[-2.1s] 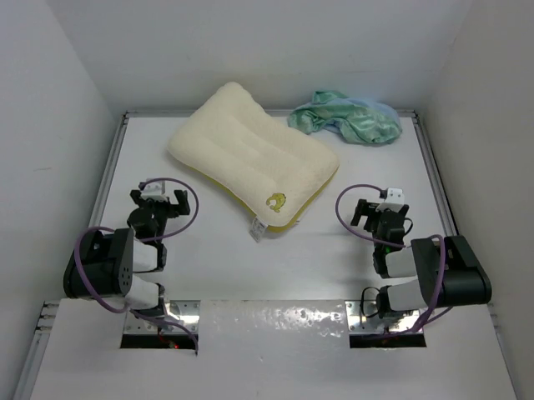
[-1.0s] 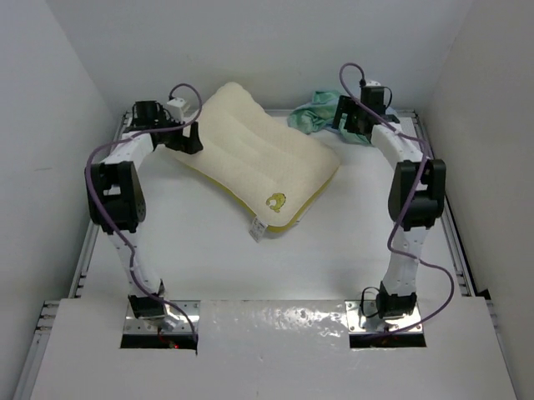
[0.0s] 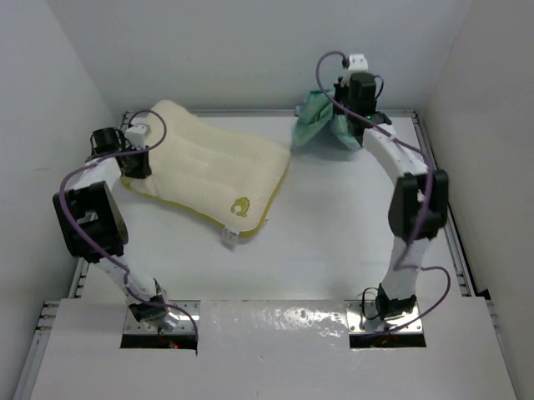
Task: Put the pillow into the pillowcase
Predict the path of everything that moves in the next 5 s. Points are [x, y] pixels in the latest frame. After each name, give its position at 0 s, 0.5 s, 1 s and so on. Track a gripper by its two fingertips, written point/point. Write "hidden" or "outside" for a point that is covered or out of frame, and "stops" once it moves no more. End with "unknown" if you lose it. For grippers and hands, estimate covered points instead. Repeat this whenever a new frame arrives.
green and blue pillowcase: [329, 119] [305, 121] [308, 247] [309, 261] [309, 262] [309, 262] [309, 262] [309, 262] [310, 262] [313, 260] [236, 231]
robot's left gripper: [149, 170]/[154, 171] [142, 118]/[165, 130] [220, 120]/[235, 138] [233, 183]/[236, 202] [195, 155]/[210, 169] [142, 125]/[164, 131] [138, 114]/[160, 119] [141, 127]/[163, 131] [143, 129]/[164, 133] [146, 133]/[167, 138] [113, 124]/[136, 123]
robot's right gripper: [336, 98]/[336, 98] [363, 20]/[364, 20] [306, 150]/[333, 149] [311, 217]/[334, 207] [267, 275]/[276, 252] [206, 174]/[206, 173] [230, 217]/[241, 184] [239, 240]/[266, 226] [237, 237]/[267, 239] [274, 255]/[275, 255] [203, 151]/[204, 151]

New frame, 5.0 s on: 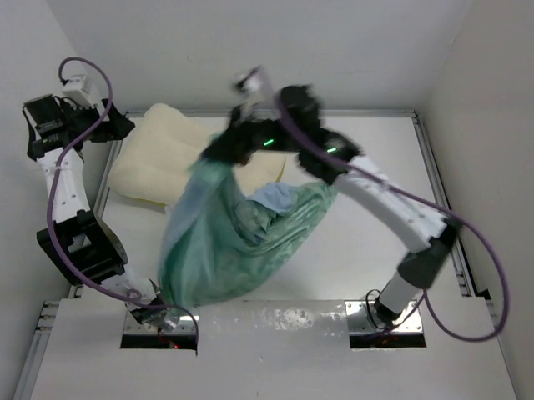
cream pillow: [196, 171] [207, 164] [207, 164] [207, 164] [208, 164] [210, 161] stops
green and blue pillowcase: [234, 233] [304, 177] [310, 187] [310, 187] [313, 185] [330, 181] [354, 186] [354, 181] [321, 114] [291, 137] [266, 169]
robot's left gripper: [113, 124]/[136, 123] [134, 111]/[156, 118] [189, 140]/[205, 152] [171, 147]/[190, 155] [177, 150]/[192, 158] [265, 166]/[275, 190] [326, 187]/[334, 210] [336, 186]/[337, 187] [279, 24]/[281, 26] [252, 137]/[252, 138] [215, 200]/[215, 228]
robot's right gripper: [204, 151]/[204, 150] [365, 115]/[395, 122] [259, 167]/[283, 157] [244, 196]/[264, 189] [264, 179]/[264, 179] [331, 104]/[332, 104] [380, 116]/[380, 117] [397, 130]/[398, 130] [460, 88]/[461, 89] [379, 160]/[388, 163] [333, 147]/[342, 149]

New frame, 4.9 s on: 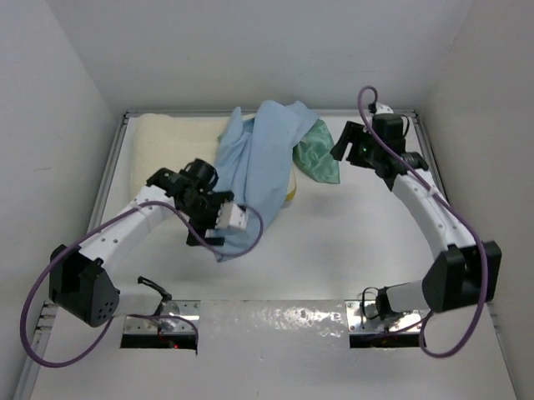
green and blue pillowcase: [266, 169] [266, 169] [277, 173] [305, 180] [314, 179] [324, 199] [326, 213] [326, 213] [333, 184] [338, 172] [339, 189]
robot's left gripper: [216, 215]/[209, 246] [220, 142]/[237, 153] [232, 143]/[233, 144] [224, 163]/[225, 167] [256, 157]/[257, 185] [258, 118]/[267, 142] [306, 154]/[306, 179] [314, 170]/[314, 172] [313, 131]/[313, 132] [305, 133]/[306, 133] [295, 123]/[296, 124]
robot's right gripper: [333, 151]/[354, 156] [294, 117]/[312, 124] [292, 141]/[292, 141] [355, 143]/[356, 143] [305, 106]/[305, 106] [329, 175]/[329, 175] [331, 207]/[332, 206] [329, 203]/[330, 203] [379, 96]/[380, 96] [362, 121]/[376, 124] [336, 218]/[363, 224]

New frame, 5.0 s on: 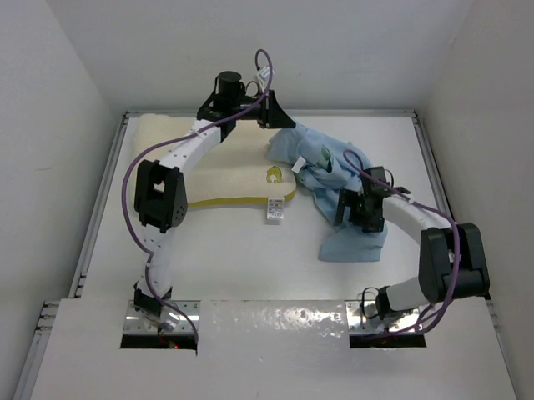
cream pillow: [210, 160] [210, 160] [210, 160] [210, 160] [210, 160] [210, 160] [209, 161] [209, 162] [206, 168] [198, 185] [215, 192]
green and blue pillowcase: [339, 190] [344, 177] [344, 162] [345, 162] [346, 162] [345, 161] [344, 160] [344, 160] [344, 161] [345, 163] [352, 167]
robot's left gripper: [295, 124]/[296, 124] [282, 135]/[283, 136] [288, 167]/[289, 167] [285, 170]/[286, 170] [282, 169]/[283, 169] [249, 125]/[267, 133] [185, 112]/[206, 125] [219, 130]/[229, 139] [209, 145]/[210, 146] [194, 157]/[194, 159] [236, 165]/[236, 167]
robot's right gripper: [336, 224]/[363, 230] [402, 182]/[403, 183] [343, 165]/[366, 162] [319, 157]/[344, 151] [330, 163]/[331, 163] [359, 136]/[360, 136] [349, 138]/[350, 138] [347, 146]/[348, 146] [344, 137]/[345, 138] [336, 132]/[336, 132] [309, 145]/[310, 145]

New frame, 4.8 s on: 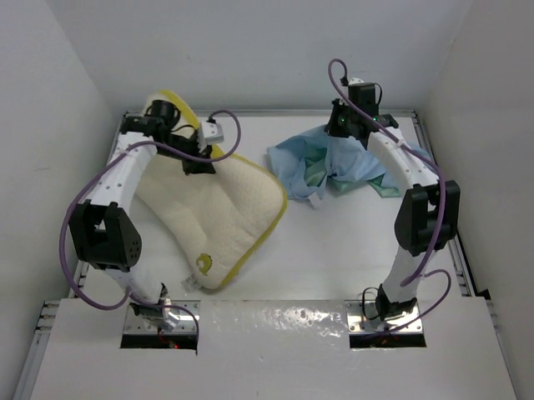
cream pillow: [206, 197] [227, 186] [230, 180] [224, 181] [220, 180] [219, 176] [218, 166] [220, 146] [240, 140] stops
green and blue pillowcase: [345, 163] [360, 172] [356, 173] [346, 170] [345, 169] [345, 162] [340, 157] [343, 159] [355, 185] stops
robot's left gripper: [216, 169]/[216, 171] [239, 153]/[241, 154] [240, 152]/[242, 152] [225, 128]/[247, 140] [252, 202]/[242, 229] [253, 208]/[250, 229] [255, 194]/[255, 223] [253, 164]/[253, 166] [264, 162]/[265, 164] [267, 169]/[268, 171] [267, 169]/[268, 171]
robot's right gripper: [326, 130]/[326, 130] [305, 144]/[305, 144] [307, 165]/[308, 165] [292, 152]/[317, 146] [325, 192]/[351, 187] [318, 191]/[337, 190] [314, 171]/[324, 171] [327, 181]/[328, 181] [324, 203]/[345, 194] [313, 179]/[325, 177] [316, 187]/[323, 186]

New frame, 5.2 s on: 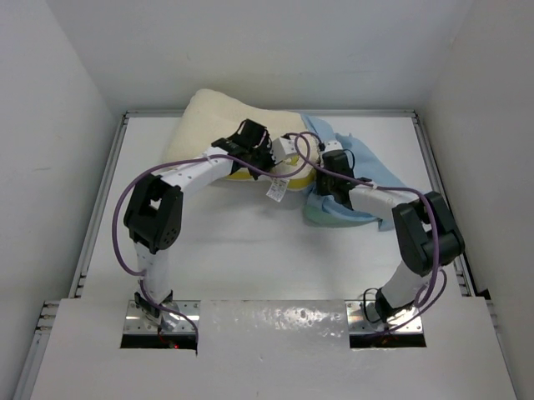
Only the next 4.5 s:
cream pillow: [239, 144] [248, 143] [258, 148] [263, 150] [263, 150] [261, 147] [266, 182] [267, 196] stops
green and blue pillowcase: [355, 183] [352, 192] [354, 199] [358, 201] [361, 198] [357, 190] [346, 143] [346, 137] [347, 138] [351, 137]
robot's left gripper: [267, 169]/[268, 172] [270, 171]/[272, 173] [283, 175]/[284, 176] [289, 160]/[302, 177] [192, 114]/[215, 120] [208, 150]/[219, 156] [239, 231]/[234, 250] [264, 149]/[264, 151] [282, 124]/[287, 144] [296, 137]/[296, 139]
robot's right gripper: [320, 185]/[321, 184] [310, 188]/[310, 188] [300, 193]/[301, 192] [310, 183]/[336, 183] [337, 138]/[349, 142] [312, 142]/[315, 143] [274, 141]/[292, 139] [301, 128]/[302, 128] [323, 175]/[346, 184] [319, 167]/[338, 181]

